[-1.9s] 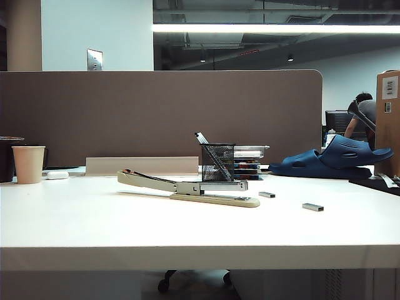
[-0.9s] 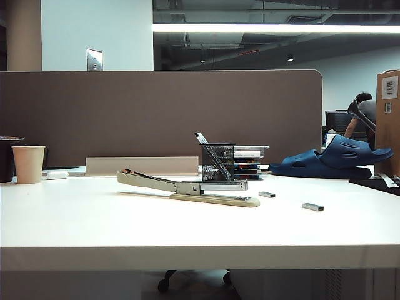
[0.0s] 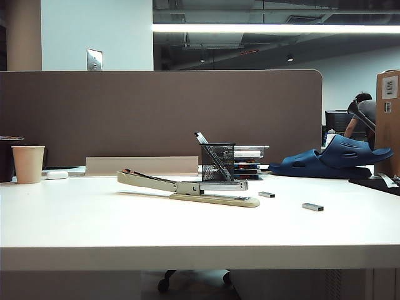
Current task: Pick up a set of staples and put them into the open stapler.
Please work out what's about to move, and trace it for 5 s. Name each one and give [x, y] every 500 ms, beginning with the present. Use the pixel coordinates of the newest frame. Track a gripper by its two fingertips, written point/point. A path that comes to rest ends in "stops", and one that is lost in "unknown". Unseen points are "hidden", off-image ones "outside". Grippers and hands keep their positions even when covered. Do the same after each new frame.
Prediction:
silver staple strip: [313, 207] [313, 207] [313, 207] [313, 207] [313, 207] [313, 207] [314, 207] [314, 204] [298, 175] [269, 155] [250, 149]
robot's left gripper: outside [16, 50]/[16, 50] [41, 80]/[41, 80] [77, 90]/[77, 90] [77, 89]/[77, 89] [76, 94]/[76, 94] stops
robot's right gripper: outside outside [324, 119]/[331, 120] [315, 166]/[332, 168] [311, 198]/[327, 198] [308, 208]/[323, 207] [309, 208]/[321, 207] [313, 208]/[319, 207] [300, 176]/[305, 176] [269, 157]/[273, 157] [248, 147]/[251, 148]

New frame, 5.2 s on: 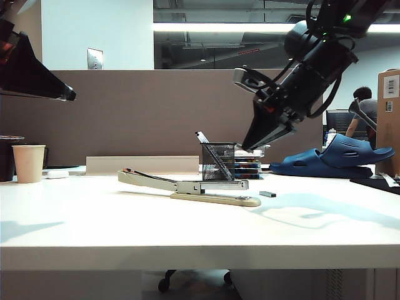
silver staple strip: [245, 148] [228, 163] [219, 164] [220, 169] [220, 174] [222, 180] [223, 179] [222, 175] [221, 171] [222, 173] [221, 179]
robot's left gripper: [75, 96]/[75, 96] [74, 97]/[74, 97] [83, 112]/[83, 112] [97, 132]/[97, 132] stops
robot's right gripper: [242, 150]/[246, 150] [226, 163]/[229, 164] [218, 168]/[222, 169] [216, 170]/[220, 170] [217, 173]/[220, 174] [220, 181]/[223, 182] [221, 181]/[224, 182] [220, 173]/[223, 173] [220, 173]/[223, 173] [220, 173]/[223, 174] [220, 182]/[223, 182]

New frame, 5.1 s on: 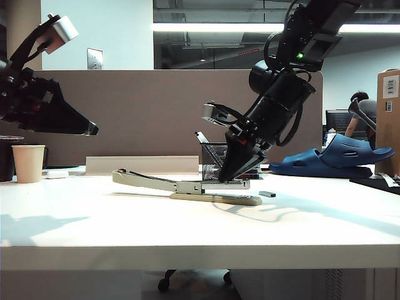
robot's left gripper: [99, 131]/[99, 131] [99, 131]/[99, 131] [99, 131]/[99, 131] [99, 132]/[99, 132] [99, 132]/[99, 132] [99, 132]/[99, 132] [99, 132]/[99, 132] [99, 132]/[99, 132] [101, 120]/[101, 120] [79, 91]/[79, 91] [52, 60]/[52, 60]
robot's right gripper: [220, 182]/[223, 182] [219, 179]/[222, 179] [219, 175]/[222, 175] [219, 178]/[222, 178] [219, 180]/[222, 180] [219, 180]/[222, 180] [222, 188]/[228, 188] [217, 172]/[225, 173] [229, 136]/[230, 136] [275, 34]/[275, 34] outside

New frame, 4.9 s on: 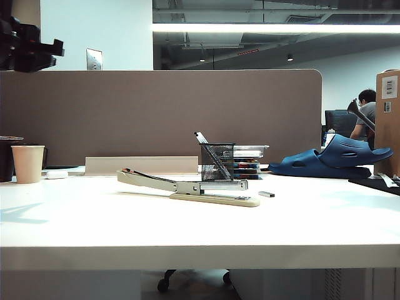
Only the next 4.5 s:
robot's left gripper: [56, 59]/[56, 59] [25, 34]/[25, 34] [24, 5]/[24, 5] [13, 18]/[13, 18] outside outside outside outside outside outside

